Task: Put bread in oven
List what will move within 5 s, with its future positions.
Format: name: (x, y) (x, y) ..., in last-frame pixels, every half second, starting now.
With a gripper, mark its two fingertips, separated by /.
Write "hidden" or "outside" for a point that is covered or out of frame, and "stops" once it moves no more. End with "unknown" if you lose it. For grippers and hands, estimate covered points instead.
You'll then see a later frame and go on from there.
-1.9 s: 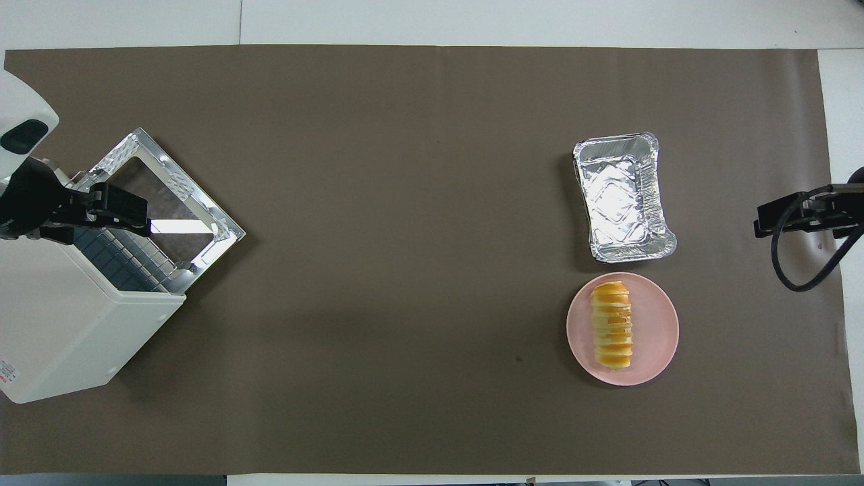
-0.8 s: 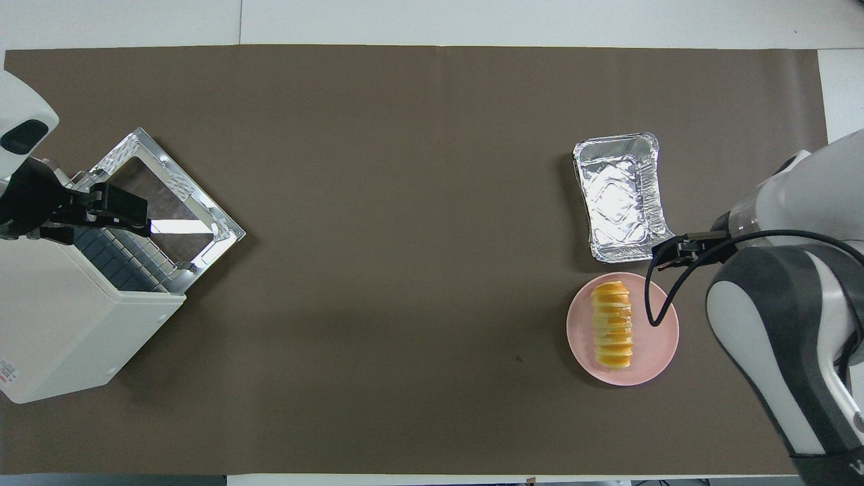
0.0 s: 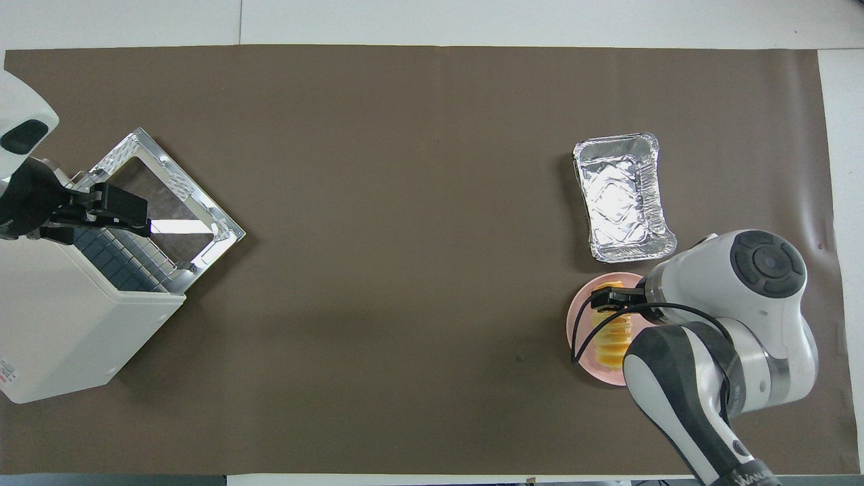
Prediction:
sliced yellow bread loaf: (612, 324) (612, 324) (611, 321) (630, 283) (660, 219) (634, 209) (616, 205) (612, 207) (612, 207) (612, 207) (595, 179)
aluminium foil tray: (622, 197) (622, 197) (622, 197) (622, 197) (622, 197) (622, 197) (622, 197) (622, 197) (622, 197) (624, 197) (608, 168)
robot's right gripper: (653, 311)/(601, 305) (640, 319)/(594, 312) (612, 317)/(601, 316) (632, 288)/(627, 287) (662, 211)/(657, 210) (627, 196)/(623, 196) (626, 201)/(612, 200) (666, 192)/(618, 188) (692, 204)/(645, 201) (667, 213)/(649, 212) (648, 187)/(647, 187)

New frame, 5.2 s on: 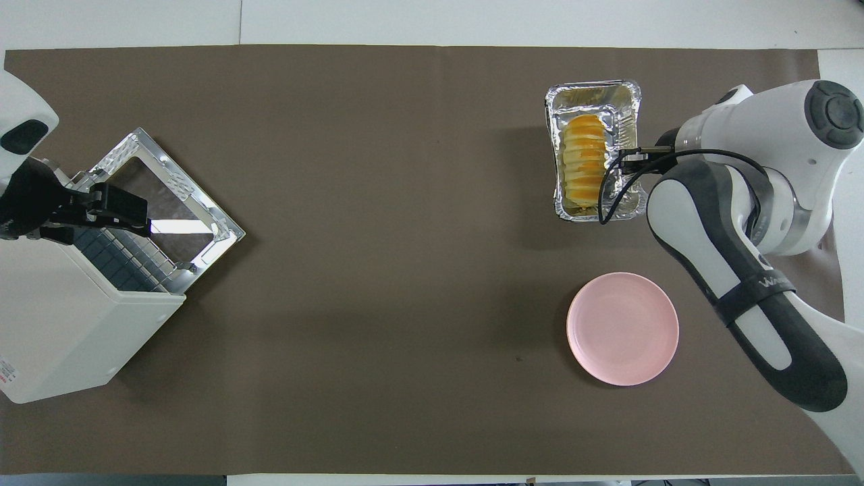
sliced yellow bread loaf: (583, 161) (474, 162) (420, 172) (389, 182) (388, 185) (387, 186) (387, 186) hidden hidden hidden hidden
aluminium foil tray: (597, 150) (481, 150) (424, 162) (392, 173) stops
robot's left gripper: (141, 226)/(67, 235) (141, 226)/(67, 235) (141, 226)/(67, 235) (141, 226)/(67, 235) (140, 226)/(66, 235) (143, 217)/(69, 225) (258, 177)/(186, 175) (439, 179)/(380, 177) (464, 185)/(412, 183) (455, 187)/(406, 184) (451, 176)/(402, 174)
robot's right gripper: (626, 169)/(625, 169) (517, 170)/(517, 170) (439, 183)/(438, 183) (423, 188)/(422, 188) (432, 188)/(416, 188) (513, 158)/(459, 153) (713, 142)/(649, 140) (835, 173)/(769, 170) (791, 234)/(723, 229) (775, 224)/(707, 218) (795, 205)/(725, 198)

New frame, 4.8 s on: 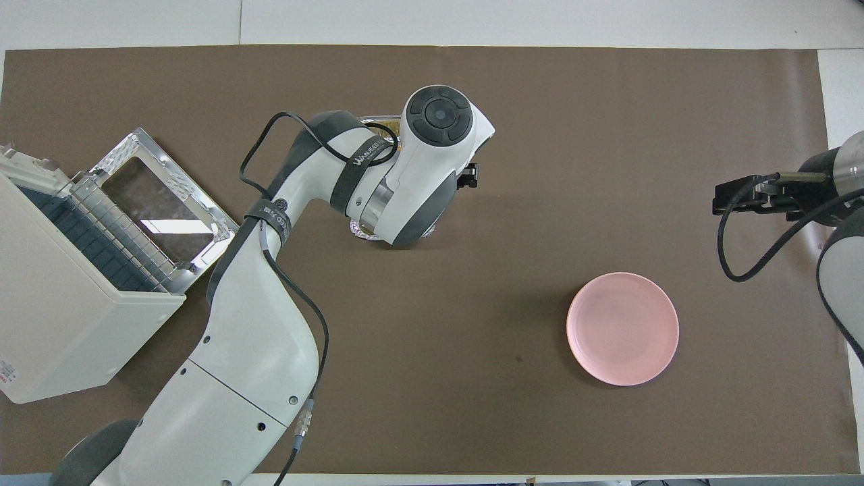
sliced yellow bread loaf: hidden hidden (388, 186) (386, 186) (347, 182) (299, 176) (206, 174) (138, 187) (110, 206) (89, 227) (89, 239)
aluminium foil tray: (390, 177) (390, 177) (391, 177) (390, 178) (347, 173) (297, 167) (201, 164) (134, 176) (107, 196) (86, 216) (86, 227)
robot's left gripper: (452, 178)/(403, 176) (451, 177)/(403, 175) (449, 188)/(409, 187) (429, 188)/(428, 188) (408, 182)/(407, 182) (335, 151)/(334, 152) (236, 143)/(236, 144) (168, 151)/(167, 152) (143, 178)/(142, 179) (118, 203)/(117, 203) (121, 215)/(120, 216)

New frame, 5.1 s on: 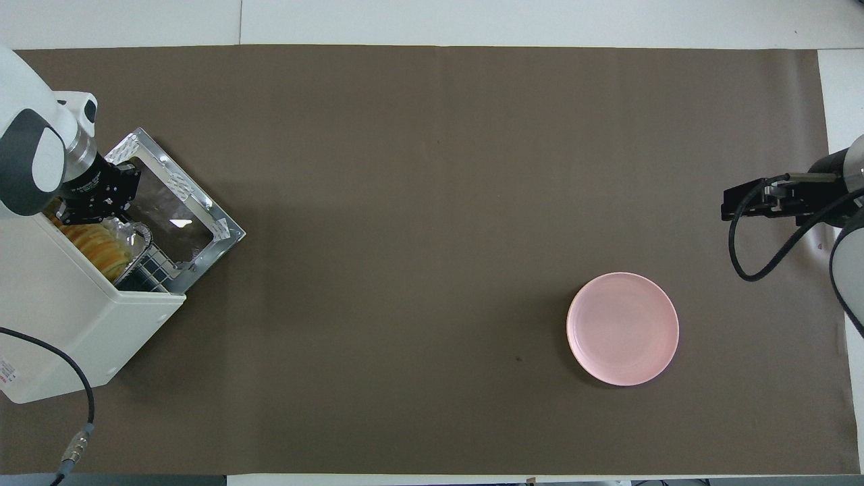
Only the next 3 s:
robot's left gripper: (120, 215)/(119, 216) (130, 200)/(93, 222) (108, 161)/(47, 191) (82, 177)/(4, 195) (86, 218)/(6, 228) (84, 224)/(4, 224) (87, 227)/(7, 222)

